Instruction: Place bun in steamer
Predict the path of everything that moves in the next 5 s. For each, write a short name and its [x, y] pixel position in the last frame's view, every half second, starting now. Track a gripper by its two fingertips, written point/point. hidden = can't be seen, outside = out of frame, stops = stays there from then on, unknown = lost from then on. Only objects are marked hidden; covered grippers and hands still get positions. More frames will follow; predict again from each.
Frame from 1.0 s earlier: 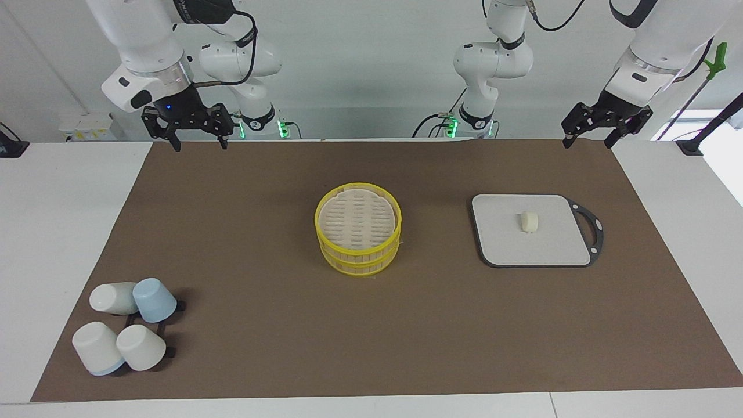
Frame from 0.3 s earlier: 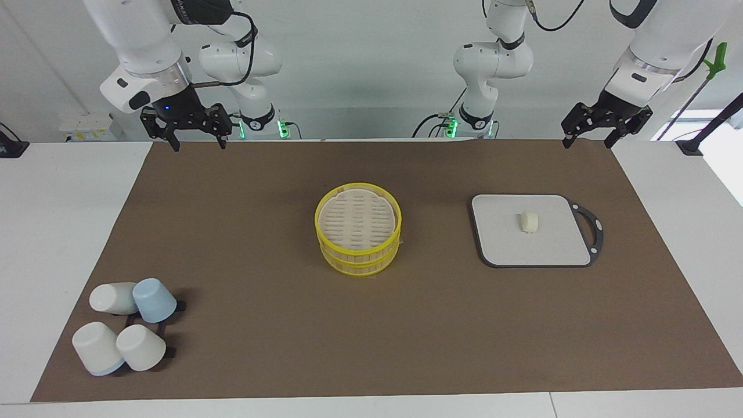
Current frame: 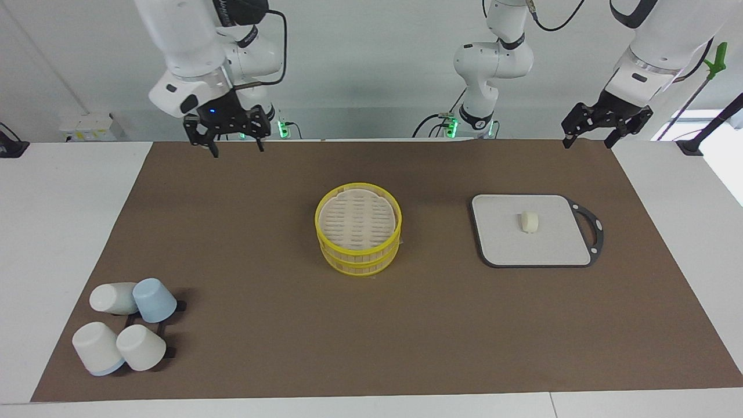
yellow-rimmed steamer lid: [359, 222] [359, 222] [359, 222] [359, 222] [358, 222] [324, 219] [243, 230] [193, 243] [210, 244] [250, 243] [356, 223]
small white bun: [529, 222] [529, 222] [529, 222] [529, 222] [535, 220] [560, 196] [485, 201] [383, 229] [371, 233] [368, 232] hidden
robot's left gripper: [568, 145]/[607, 145] [553, 171]/[588, 170] [518, 213]/[548, 215] [515, 221]/[542, 224] [525, 222]/[531, 223] [558, 193]/[566, 193] [470, 199]/[477, 199] [366, 233]/[374, 232] [359, 237]/[382, 233] [422, 204]/[454, 196] [535, 174]/[570, 171]
robot's right gripper: [217, 155]/[259, 150] [365, 212]/[402, 209] [390, 218]/[423, 214] [390, 217]/[408, 215] [397, 217]/[400, 216] [376, 212]/[379, 212] [289, 219]/[292, 218] [239, 228]/[242, 227] [245, 227]/[249, 226] [293, 228]/[296, 227] [397, 218]/[400, 217]

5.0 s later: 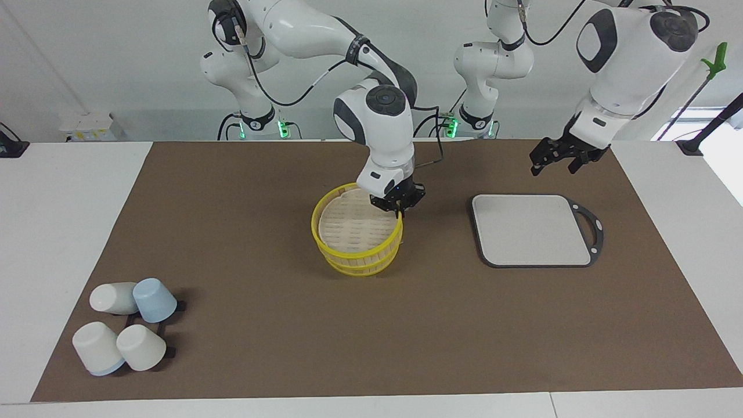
robot's left gripper: [535, 174]/[570, 171] [559, 169]/[596, 167] [561, 165]/[598, 163] [562, 152]/[600, 151] stops
robot's right gripper: [397, 218]/[400, 217] [393, 221]/[396, 221] [394, 217]/[397, 216] [398, 220]/[400, 219] [394, 229]/[412, 225] [380, 221]/[413, 215] [268, 172]/[306, 174] [203, 162]/[241, 163] [200, 176]/[239, 176] [191, 178]/[232, 179] [173, 178]/[213, 180]

